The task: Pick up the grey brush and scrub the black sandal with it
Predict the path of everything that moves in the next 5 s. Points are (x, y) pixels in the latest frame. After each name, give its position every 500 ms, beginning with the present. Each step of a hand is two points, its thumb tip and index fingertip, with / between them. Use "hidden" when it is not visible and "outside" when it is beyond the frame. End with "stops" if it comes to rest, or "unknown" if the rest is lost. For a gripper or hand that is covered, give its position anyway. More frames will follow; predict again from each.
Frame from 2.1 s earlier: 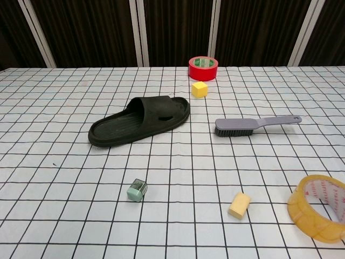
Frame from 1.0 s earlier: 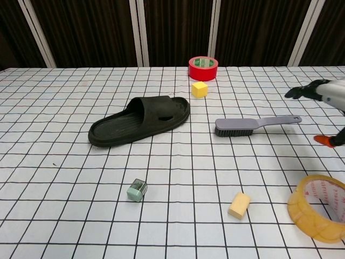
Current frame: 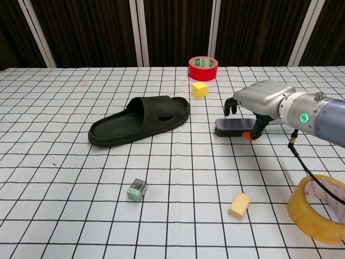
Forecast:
grey brush: (253, 125) (253, 125) (252, 125) (253, 124) (254, 124) (244, 106) (216, 95) (182, 96) (163, 100) (162, 102) (173, 102)
left robot hand: outside outside outside outside outside (30, 157)/(58, 108) (84, 154)/(111, 114) (97, 159)/(122, 124) (93, 160)/(118, 129) (90, 160)/(115, 130) (89, 160)/(114, 130)
right robot hand: (243, 134)/(226, 115) (236, 135)/(223, 118) (235, 135)/(225, 121) (236, 133)/(226, 120) (236, 133)/(227, 119) (224, 115)/(215, 100) (195, 103)/(186, 88) (162, 103)/(153, 88) (143, 107)/(135, 92) (142, 109)/(135, 94) (152, 108)/(145, 94)

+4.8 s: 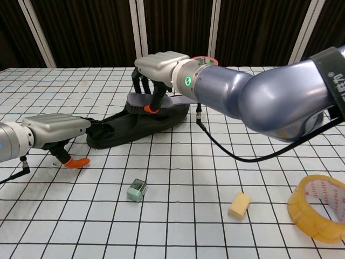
grey brush: (166, 101) (181, 103) (181, 106) (178, 106) (194, 104) (197, 107) (175, 111) (214, 96) (269, 103) (290, 125) (293, 130)
left robot hand: (89, 160)/(114, 131) (90, 160)/(114, 130) (91, 162)/(116, 131) (92, 162)/(116, 132) (92, 162)/(116, 132) (92, 160)/(117, 131) (93, 160)/(118, 131) (83, 165)/(111, 110) (17, 137)/(35, 57) outside outside
right robot hand: (144, 108)/(139, 93) (160, 109)/(153, 95) (160, 113)/(154, 98) (156, 113)/(150, 98) (173, 110)/(167, 96) (175, 113)/(169, 98) (154, 118)/(147, 103) (193, 103)/(186, 87) (248, 110)/(241, 94) (269, 131)/(260, 115) (275, 135)/(257, 114)

